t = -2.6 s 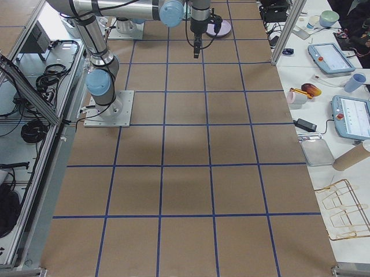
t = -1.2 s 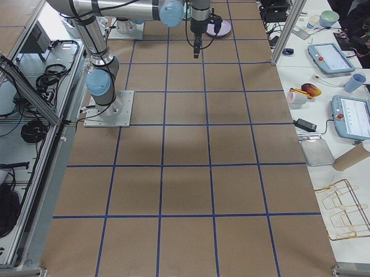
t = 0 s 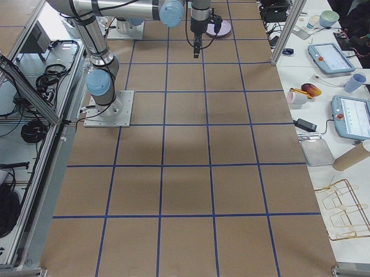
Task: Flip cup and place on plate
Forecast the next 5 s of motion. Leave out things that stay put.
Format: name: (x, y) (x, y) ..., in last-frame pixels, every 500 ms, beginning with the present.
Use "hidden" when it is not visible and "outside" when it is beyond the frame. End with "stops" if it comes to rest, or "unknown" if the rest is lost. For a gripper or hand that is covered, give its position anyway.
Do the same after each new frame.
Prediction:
light blue cup: hidden hidden hidden hidden (218, 13) (218, 19) stops

